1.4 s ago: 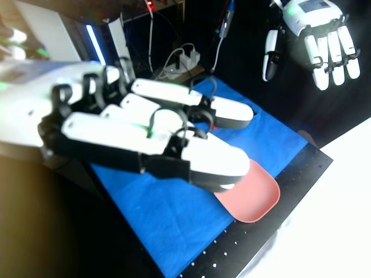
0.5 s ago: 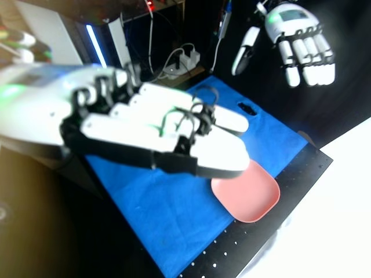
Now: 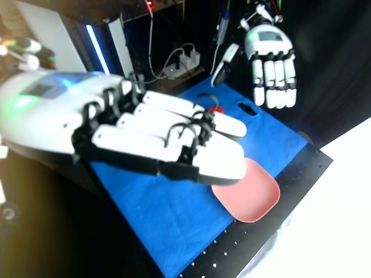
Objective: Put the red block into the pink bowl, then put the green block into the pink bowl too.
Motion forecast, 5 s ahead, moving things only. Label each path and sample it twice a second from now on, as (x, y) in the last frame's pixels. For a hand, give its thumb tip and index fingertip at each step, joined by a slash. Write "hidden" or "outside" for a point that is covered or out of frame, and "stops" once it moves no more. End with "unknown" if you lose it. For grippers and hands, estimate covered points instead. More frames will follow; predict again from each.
red block: (215, 118) (215, 118) (215, 118) (215, 118) (215, 118) (217, 118) (218, 119) (231, 119) (257, 114) (265, 126) (264, 145)
left robot hand: (159, 113)/(245, 131) (165, 112)/(246, 136) (171, 111)/(247, 141) (175, 110)/(247, 146) (175, 112)/(246, 149) (176, 112)/(245, 151) (176, 112)/(245, 151) (177, 112)/(246, 151) (182, 117)/(248, 152) (191, 113)/(260, 139) (195, 108)/(265, 133)
right robot hand: (213, 86)/(259, 105) (210, 91)/(249, 112) (207, 96)/(238, 119) (204, 101)/(229, 125) (203, 105)/(224, 128) (209, 110)/(221, 127) (212, 112)/(221, 124) (223, 112)/(232, 123) (245, 109)/(261, 120) (253, 119)/(271, 131) (251, 137)/(271, 153)

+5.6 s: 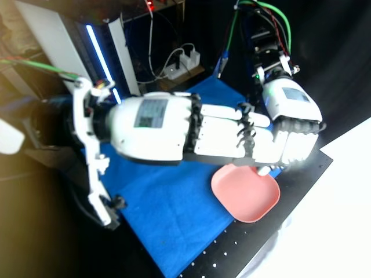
red block: (257, 160) (260, 169) (252, 174) (252, 175) (253, 184) stops
left robot hand: (197, 98)/(270, 122) (196, 95)/(268, 105) (197, 94)/(267, 100) (197, 93)/(267, 97) (196, 94)/(265, 99) (188, 99)/(252, 106) (176, 107)/(232, 112) (166, 117)/(212, 126) (165, 126)/(208, 131) (167, 138)/(196, 142) (169, 145)/(190, 146)
right robot hand: (246, 154)/(260, 173) (248, 162)/(266, 179) (241, 168)/(257, 185) (240, 169)/(257, 186) (242, 165)/(286, 202) (251, 147)/(311, 181) (268, 120)/(344, 137) (266, 113)/(336, 125) (260, 110)/(327, 120) (260, 111)/(325, 122) (258, 111)/(322, 124)

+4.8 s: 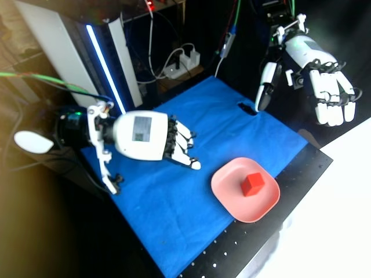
red block: (253, 184) (253, 184) (253, 184) (253, 184) (253, 184) (253, 184) (253, 184) (254, 184) (256, 183) (258, 184) (261, 189)
left robot hand: (168, 145)/(190, 146) (169, 146)/(190, 147) (179, 147)/(199, 149) (193, 150)/(214, 152) (209, 157)/(232, 157) (219, 167)/(243, 168) (228, 178)/(255, 179) (231, 183)/(256, 184) (229, 185)/(252, 186) (227, 182)/(258, 184) (225, 175)/(278, 177)
right robot hand: (258, 111)/(323, 123) (257, 112)/(320, 125) (244, 115)/(291, 130) (229, 116)/(267, 132) (217, 113)/(254, 127) (210, 109)/(248, 120) (202, 106)/(242, 113) (199, 104)/(238, 111) stops

